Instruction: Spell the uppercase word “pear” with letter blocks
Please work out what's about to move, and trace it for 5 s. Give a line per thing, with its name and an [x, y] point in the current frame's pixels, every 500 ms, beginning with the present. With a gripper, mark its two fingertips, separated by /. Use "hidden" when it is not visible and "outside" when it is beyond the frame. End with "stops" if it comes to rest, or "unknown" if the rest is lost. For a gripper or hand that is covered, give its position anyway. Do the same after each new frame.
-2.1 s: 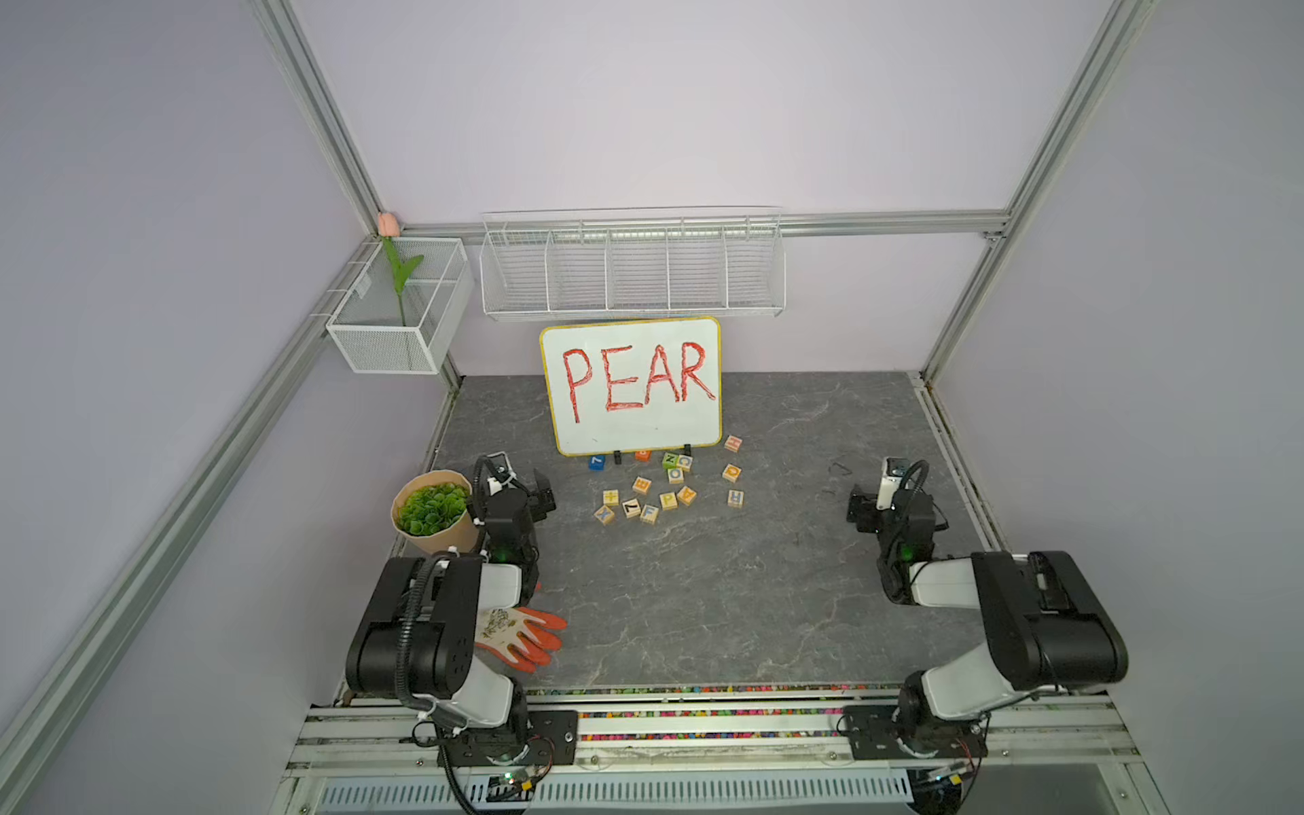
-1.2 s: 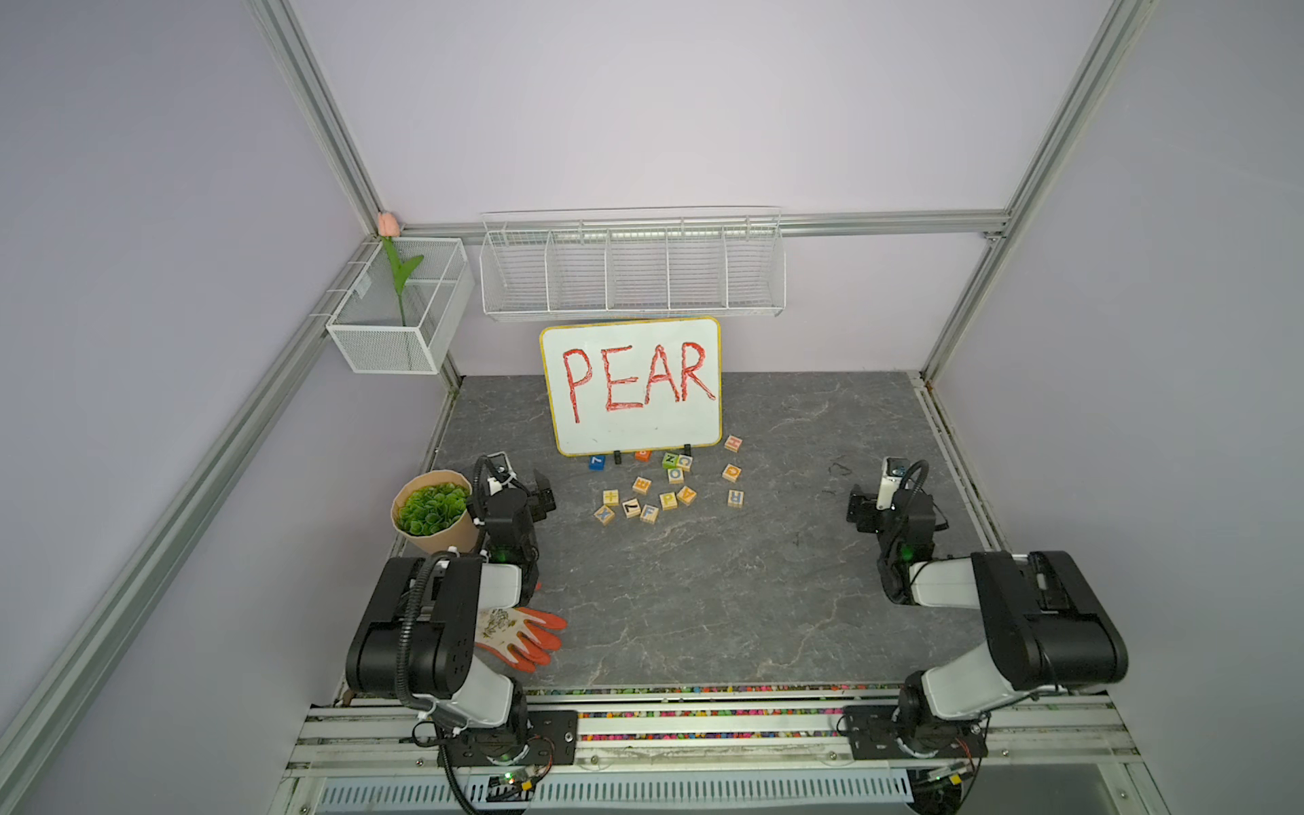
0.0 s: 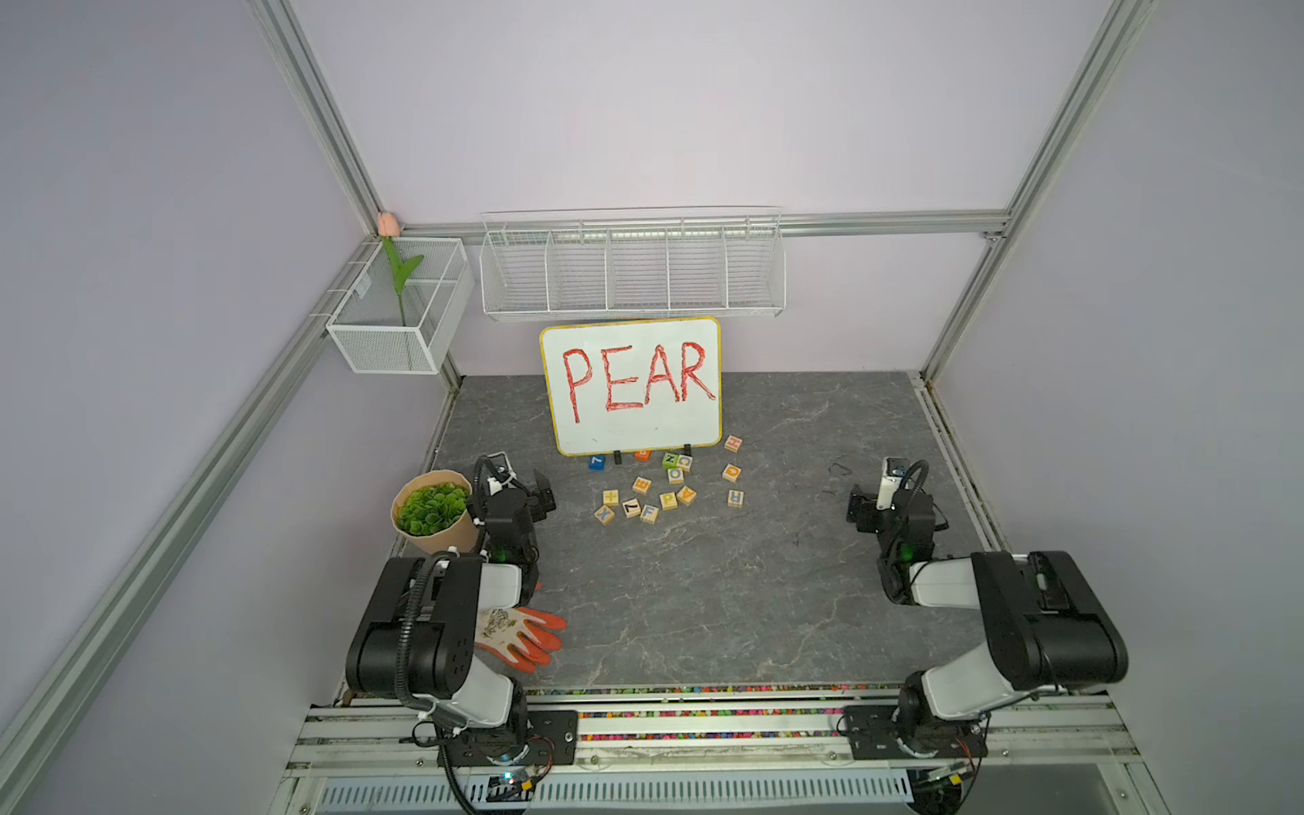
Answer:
robot's left gripper: [485, 487]/[535, 474] [485, 487]/[535, 474] [485, 487]/[535, 474] [519, 423]/[572, 414] [627, 487]/[670, 476] [625, 480]/[672, 469] [622, 496]/[672, 495] [641, 495]/[681, 493] [653, 497]/[682, 496] stops
robot's right gripper: [856, 487]/[900, 490] [856, 487]/[900, 490] [855, 443]/[904, 444] [797, 457]/[836, 461] [735, 491]/[767, 490] [757, 483]/[798, 488] [809, 477]/[860, 485] [816, 484]/[867, 493] [803, 488]/[853, 493] stops

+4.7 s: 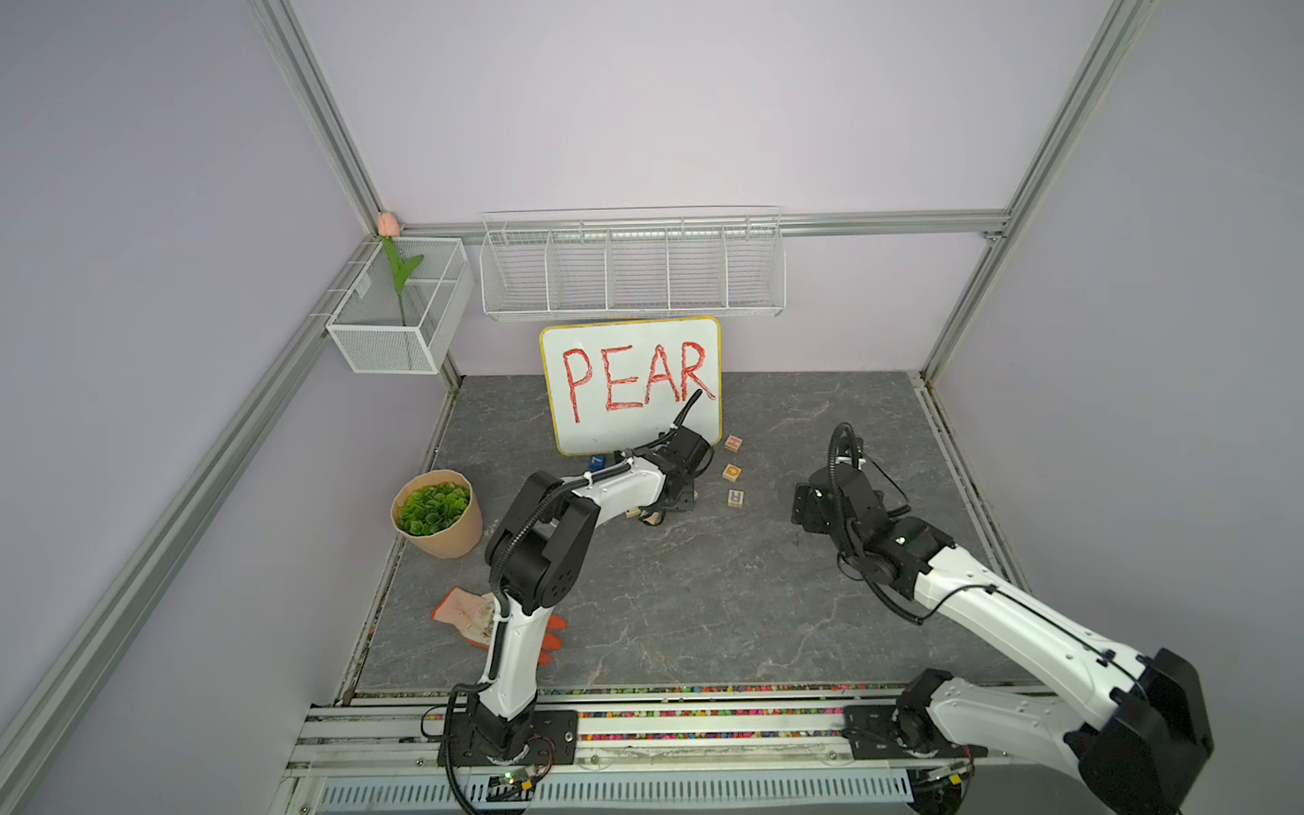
robot's left gripper: [660, 500]/[676, 500] [658, 497]/[671, 497] [625, 535]/[640, 534] [621, 568]/[636, 566] [623, 569]/[637, 567] [620, 568]/[642, 566] [614, 555]/[646, 553] [634, 505]/[668, 506] [669, 476]/[700, 482] [660, 483]/[691, 489] [610, 498]/[643, 499]
robot's right gripper: [802, 489]/[852, 494] [795, 489]/[844, 493] [763, 488]/[809, 487] [758, 491]/[803, 489] [758, 491]/[803, 489] [755, 485]/[800, 482] [756, 484]/[801, 481] [760, 482]/[806, 480] [782, 488]/[829, 489] [802, 488]/[849, 496] [771, 488]/[814, 494]

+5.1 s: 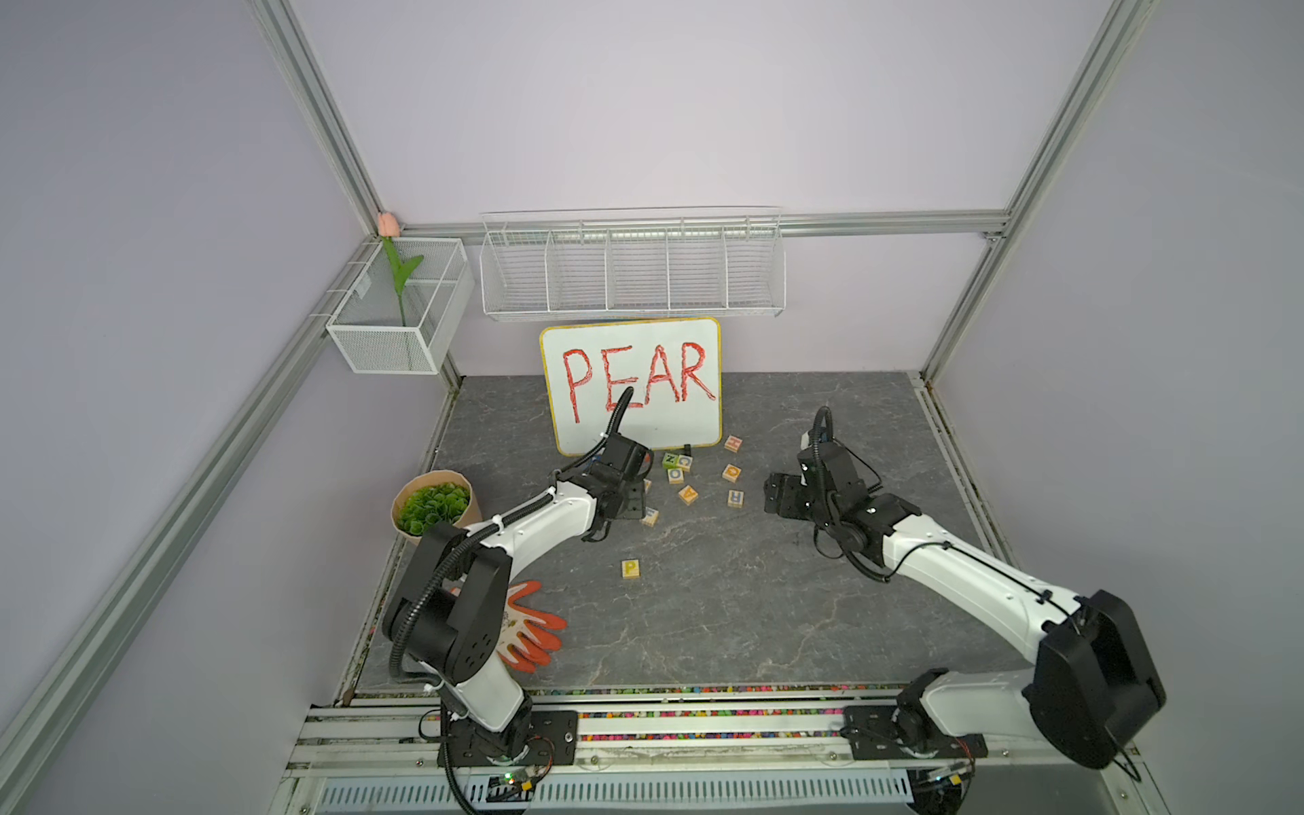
robot's left gripper: [603, 500]/[636, 500] [612, 490]/[641, 480] [628, 493]/[653, 480] [635, 487]/[657, 475] [645, 484]/[663, 479] [645, 490]/[658, 488] [652, 523]/[666, 522] [648, 562]/[662, 562] stops

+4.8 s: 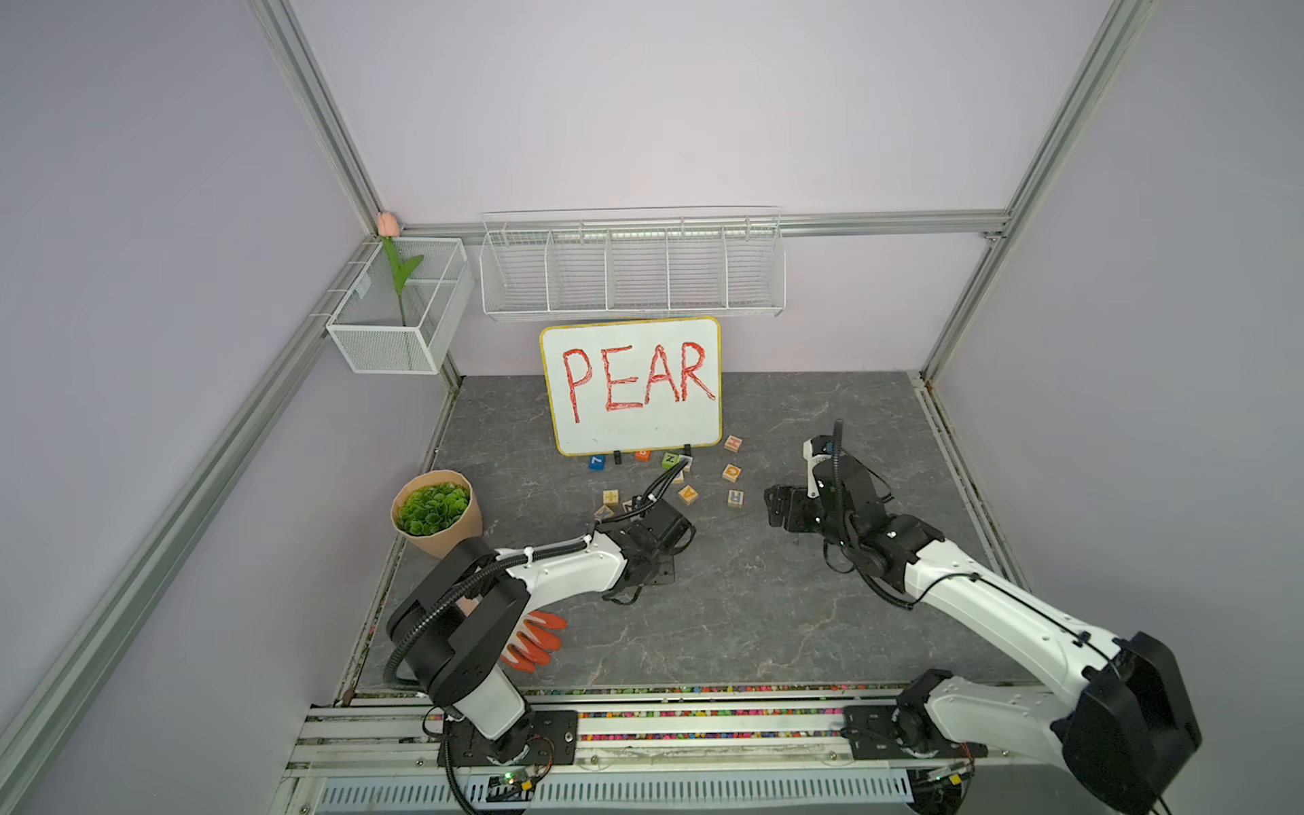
robot's left gripper: [640, 567]/[660, 566] [643, 522]/[671, 520] [648, 498]/[674, 499] [671, 490]/[699, 489] [669, 494]/[697, 493] [653, 507]/[681, 508] [656, 496]/[683, 495] [666, 492]/[692, 489] [661, 495]/[686, 492] stops

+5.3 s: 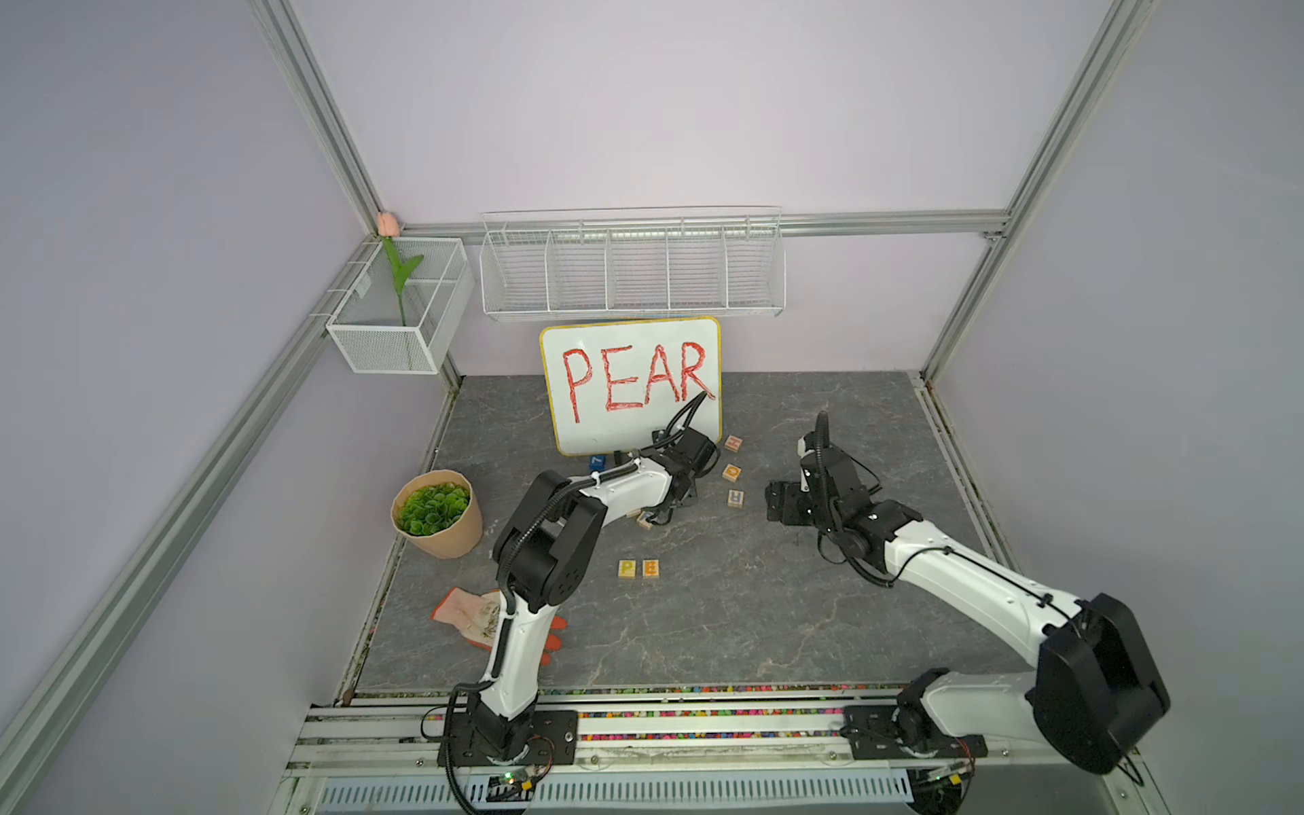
robot's left gripper: [658, 496]/[676, 494] [658, 497]/[672, 496] [663, 543]/[677, 543] [665, 572]/[679, 572] [664, 577]/[679, 577] [661, 577]/[682, 578] [661, 548]/[688, 548] [646, 529]/[684, 528] [607, 535]/[660, 531] [613, 522]/[667, 527] [601, 509]/[658, 520]
robot's right gripper: [767, 492]/[810, 492] [766, 492]/[810, 493] [767, 493]/[810, 494] [773, 494]/[816, 496] [774, 497]/[817, 498] [774, 497]/[817, 498] [761, 480]/[803, 481] [733, 437]/[775, 440] [726, 416]/[767, 422] [748, 420]/[792, 431] [748, 425]/[792, 436]

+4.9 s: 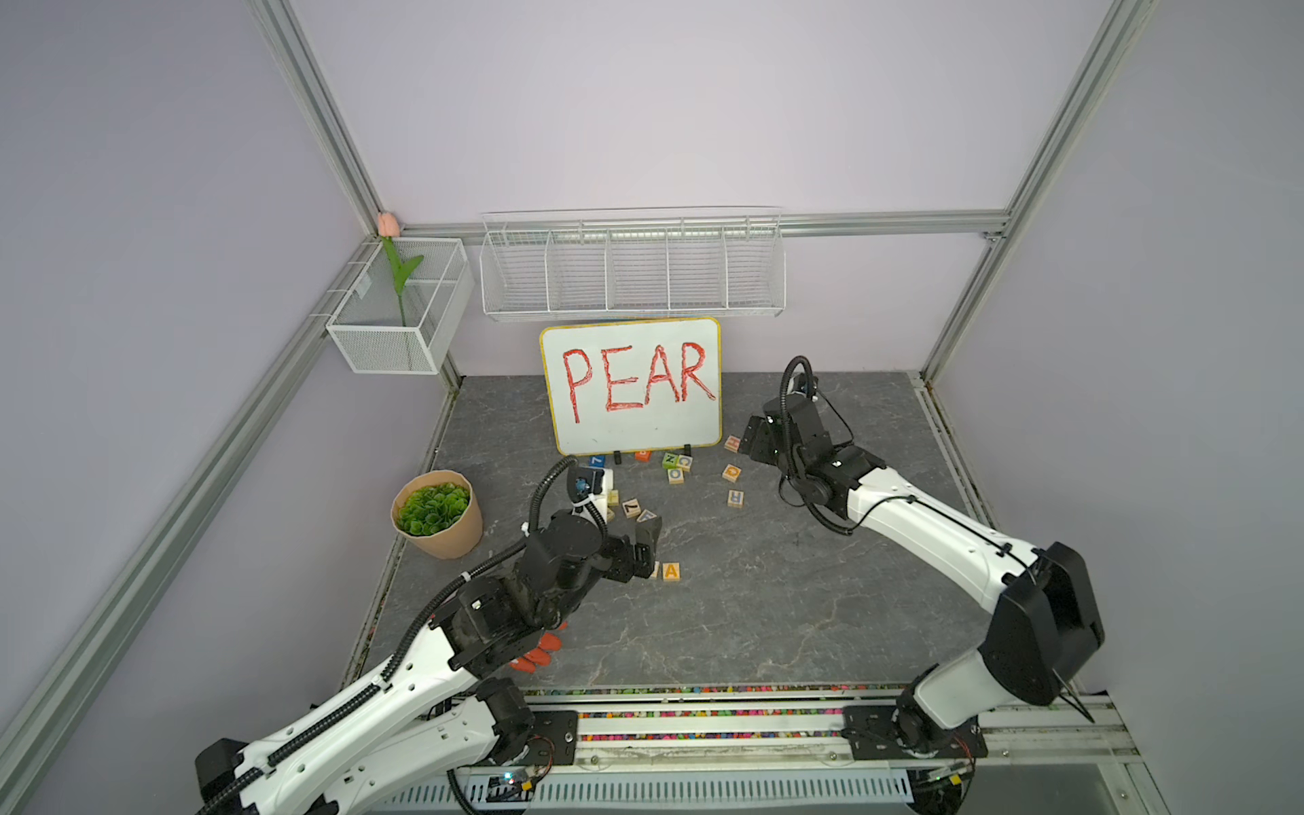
robot's left gripper: [602, 510]/[658, 520] [613, 508]/[669, 518] [609, 503]/[664, 509] [608, 503]/[663, 507] [612, 503]/[667, 507] [619, 498]/[673, 502] [627, 493]/[681, 496] [618, 490]/[671, 490] [632, 487]/[683, 487] [659, 471]/[705, 471] [664, 475]/[706, 477]
robot's right gripper: [748, 424]/[792, 435] [753, 433]/[798, 443] [748, 426]/[792, 435] [744, 427]/[787, 437] [746, 425]/[789, 435] [753, 424]/[795, 435] [760, 425]/[801, 437] [759, 432]/[799, 446] [774, 457]/[816, 468] [792, 486]/[837, 495] [794, 494]/[839, 502]

